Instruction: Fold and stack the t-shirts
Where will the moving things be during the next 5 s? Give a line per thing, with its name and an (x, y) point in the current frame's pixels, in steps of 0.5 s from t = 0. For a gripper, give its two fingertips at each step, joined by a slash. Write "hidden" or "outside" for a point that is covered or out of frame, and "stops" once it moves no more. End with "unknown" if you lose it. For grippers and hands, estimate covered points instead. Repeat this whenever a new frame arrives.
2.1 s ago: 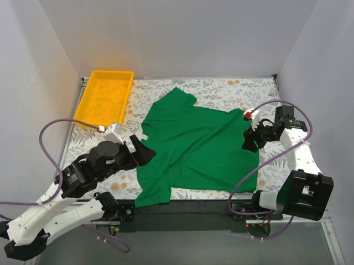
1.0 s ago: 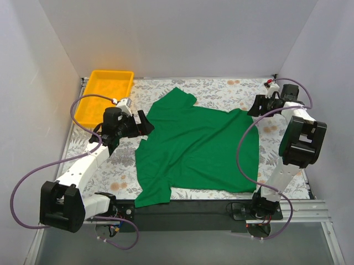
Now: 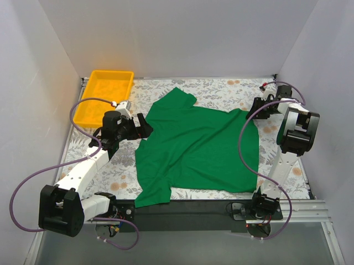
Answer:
robot's right gripper: (247, 117)/(251, 118) (247, 118)/(248, 118) (246, 122)/(246, 122) (229, 126)/(230, 126) (229, 129)/(233, 126) (220, 130)/(225, 127) (219, 130)/(224, 125) (220, 130)/(220, 130) (221, 124)/(221, 124) (222, 127)/(222, 127) (224, 128)/(224, 128)

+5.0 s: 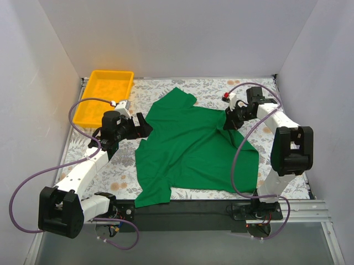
robot's left gripper: (136, 129)/(152, 128) (141, 124)/(157, 122) (160, 97)/(170, 94) (158, 98)/(167, 95) (159, 104)/(163, 103) (156, 118)/(157, 118) (146, 112)/(152, 110) (148, 111)/(153, 109) (150, 109)/(154, 107) (151, 108)/(154, 107) (153, 109)/(154, 108)
robot's right gripper: (224, 128)/(224, 128) (229, 128)/(229, 128) (238, 124)/(238, 124) (239, 124)/(239, 124) (240, 123)/(240, 123) (242, 123)/(242, 123) stops

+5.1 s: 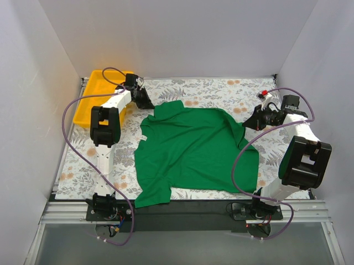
green t-shirt: (192, 151) (192, 151) (192, 148) (192, 138) (194, 117) (195, 99) (201, 119) (198, 153) (196, 159) (196, 150) (196, 145)
robot's left gripper: (153, 109)/(154, 108) (154, 106)/(155, 105) (151, 90)/(152, 89) (143, 79)/(144, 79) (128, 48)/(129, 48) (109, 24)/(111, 25) (88, 28)/(90, 29) (155, 86)/(156, 86) (153, 97)/(154, 97) (148, 82)/(149, 82) (150, 84)/(151, 84)
robot's right gripper: (243, 124)/(243, 124) (243, 124)/(243, 124) (247, 119)/(247, 119) (258, 107)/(258, 107) (284, 71)/(284, 71) (312, 54)/(312, 54) (323, 60)/(323, 60) (269, 105)/(269, 105) (252, 114)/(252, 114) (255, 102)/(255, 102) (253, 102)/(253, 102)

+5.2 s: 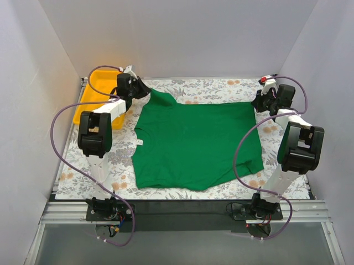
green t-shirt: (195, 142) (195, 142) (195, 143) (195, 145) (195, 148) (196, 151) stops
robot's left gripper: (150, 90)/(151, 89) (148, 88)/(149, 87) (145, 90)/(146, 90) (143, 99)/(144, 99) (142, 105)/(143, 104) (143, 114)/(144, 114) (144, 122)/(146, 122) (137, 127)/(147, 124) (149, 128)/(159, 125) (155, 129)/(164, 128) (159, 132)/(165, 131)
robot's right gripper: (253, 102)/(253, 102) (257, 104)/(257, 104) (258, 105)/(258, 105) (258, 107)/(258, 107) (259, 109)/(259, 109) (258, 116)/(258, 116) (257, 124)/(264, 122) (250, 129)/(259, 124) (239, 135)/(245, 130) stops

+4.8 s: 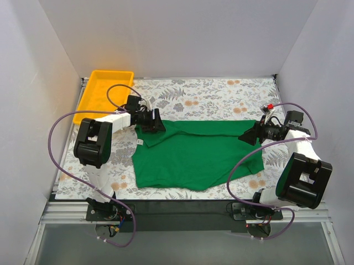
robot's left gripper: (157, 131)/(165, 130) (161, 133)/(165, 132) (162, 140)/(167, 140) (162, 139)/(170, 140) (158, 138)/(166, 137) (160, 136)/(167, 135) (165, 135)/(167, 134) (168, 136)/(169, 136) (169, 148)/(171, 147) (165, 140)/(172, 140) (143, 129)/(150, 125)

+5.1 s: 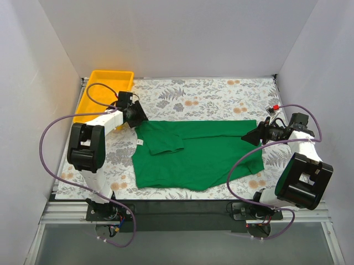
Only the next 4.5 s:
green t-shirt: (196, 153) (196, 153) (196, 153) (195, 152) (194, 151) (195, 145) (198, 132) (198, 129) stops
robot's left gripper: (140, 124)/(147, 120) (136, 123)/(142, 119) (139, 121)/(141, 120) (138, 119)/(140, 118) (139, 115)/(141, 114) (140, 113)/(142, 113) (143, 100)/(145, 99) (142, 92)/(150, 88) (131, 107)/(143, 104) (136, 136)/(147, 133)
robot's right gripper: (242, 137)/(247, 133) (242, 137)/(247, 134) (242, 138)/(247, 134) (252, 129)/(259, 128) (253, 123)/(260, 123) (255, 122)/(255, 122) (258, 102)/(258, 102) (253, 106)/(263, 105) (246, 136)/(254, 132) (248, 139)/(255, 137)

